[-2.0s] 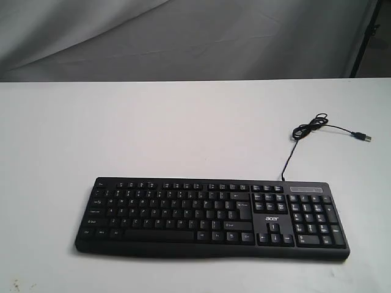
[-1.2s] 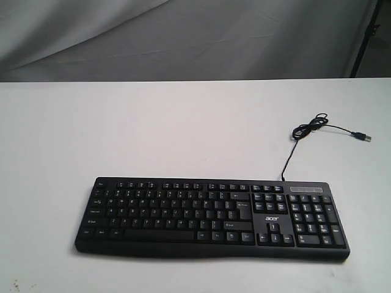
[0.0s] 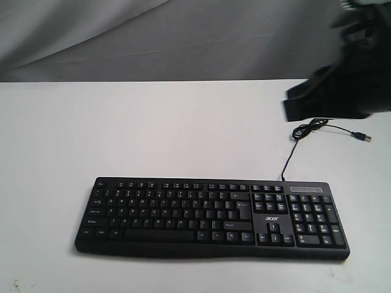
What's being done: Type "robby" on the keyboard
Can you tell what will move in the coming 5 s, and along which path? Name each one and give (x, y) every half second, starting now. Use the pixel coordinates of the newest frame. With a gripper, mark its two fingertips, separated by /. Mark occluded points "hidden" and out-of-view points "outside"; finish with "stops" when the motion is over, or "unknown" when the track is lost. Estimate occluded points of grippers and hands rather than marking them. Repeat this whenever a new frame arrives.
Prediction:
robot's right gripper: (286, 97)/(286, 97) (164, 134)/(164, 134) (137, 171)/(137, 171) (138, 186)/(138, 186) (138, 190)/(138, 190) (135, 191)/(135, 191) (139, 198)/(139, 198) (135, 188)/(135, 188) (185, 192)/(185, 192) (193, 193)/(193, 193) (194, 187)/(194, 187)

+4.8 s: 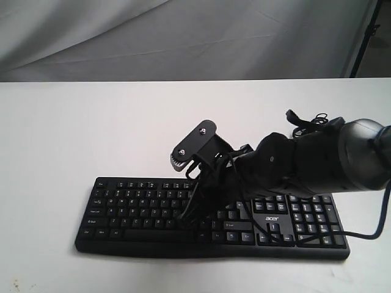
robot's right gripper: (194, 186)/(194, 186) (193, 191)/(193, 191) (193, 191)/(193, 191) (192, 193)/(192, 193) (192, 196)/(192, 196) (161, 182)/(161, 182) (145, 214)/(145, 214) (148, 214)/(148, 214) (154, 212)/(154, 212) (154, 214)/(154, 214) (155, 216)/(155, 216)

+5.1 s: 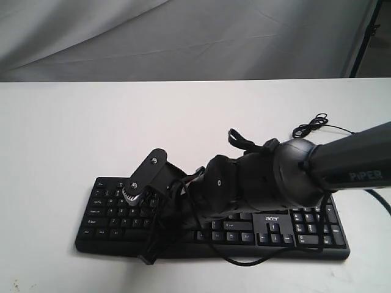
robot's right gripper: (156, 219)/(156, 219) (152, 205)/(152, 205) (162, 182)/(162, 182) (158, 189)/(158, 189) (160, 197)/(160, 197) (155, 181)/(155, 181) (199, 176)/(199, 176) (258, 161)/(258, 161) (260, 156)/(260, 156) outside outside

